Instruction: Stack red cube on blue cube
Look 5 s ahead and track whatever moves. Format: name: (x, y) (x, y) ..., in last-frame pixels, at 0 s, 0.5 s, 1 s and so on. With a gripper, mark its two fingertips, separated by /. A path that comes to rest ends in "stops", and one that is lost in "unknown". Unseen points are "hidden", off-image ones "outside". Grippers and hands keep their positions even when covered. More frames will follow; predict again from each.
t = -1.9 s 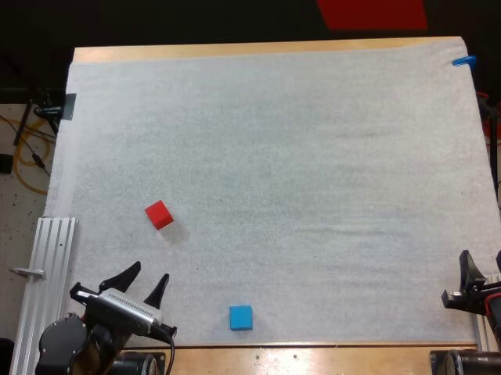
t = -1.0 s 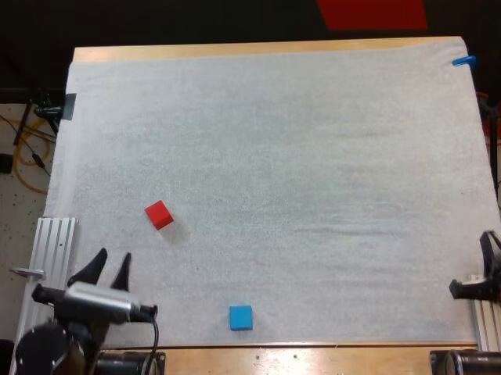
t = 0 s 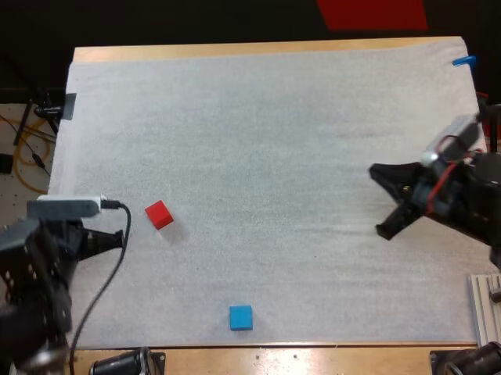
red cube: (159, 215) (159, 215) (159, 215) (159, 215) (170, 224) (189, 236) (209, 246) (221, 252) stops
robot's left gripper: (76, 213)/(76, 213) (106, 208)/(106, 208) (121, 205)/(121, 205) (130, 201)/(130, 201) (157, 212)/(157, 212) (196, 229)/(196, 229) (209, 222)/(209, 222) (181, 213)/(181, 213) (164, 276)/(164, 276) (161, 314)/(161, 314) (161, 314)/(161, 314)
robot's right gripper: (372, 169)/(372, 169) (344, 170)/(344, 170) (342, 167)/(342, 167) (342, 167)/(342, 167) (342, 167)/(342, 167) (342, 167)/(342, 167) (342, 167)/(342, 167) (339, 171)/(342, 164) (331, 184)/(346, 155) (277, 222)/(289, 187) (223, 241)/(230, 207)

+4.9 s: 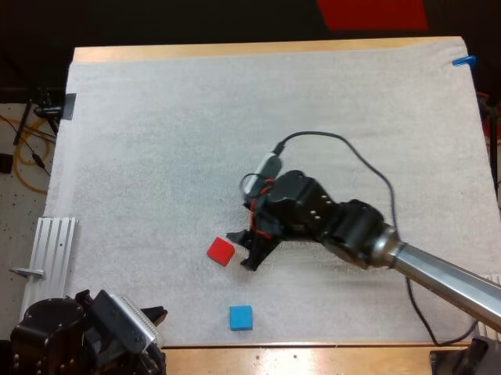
red cube: (221, 252) (221, 252) (221, 252) (221, 252) (219, 238) (224, 242) (239, 276) (241, 299) (234, 309) (236, 311) (238, 313)
robot's right gripper: (232, 237)/(240, 203) (210, 255)/(218, 218) (216, 266)/(224, 231) (215, 266)/(223, 234) (209, 249)/(215, 227) (227, 243)/(232, 217) (241, 298)/(235, 271) (243, 307)/(236, 281) (233, 322)/(225, 297) (236, 323)/(228, 299) (240, 325)/(233, 301)

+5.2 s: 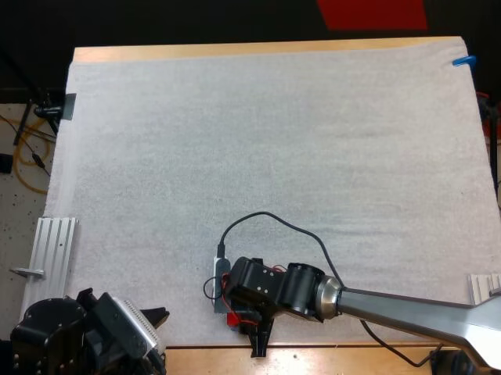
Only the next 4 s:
robot's left gripper: (163, 315)/(163, 315) (163, 315)/(163, 315) (163, 315)/(163, 315) (151, 239)/(151, 239) (131, 169)/(158, 175) (85, 163)/(135, 168) (72, 239)/(127, 245) (79, 282)/(132, 288) (90, 264)/(138, 265)
robot's right gripper: (239, 325)/(232, 301) (242, 327)/(233, 298) (229, 321)/(221, 284) (255, 221)/(267, 186) (376, 121)/(409, 98) (465, 134)/outside (466, 220)/outside (464, 271)/outside (453, 272)/(496, 257)

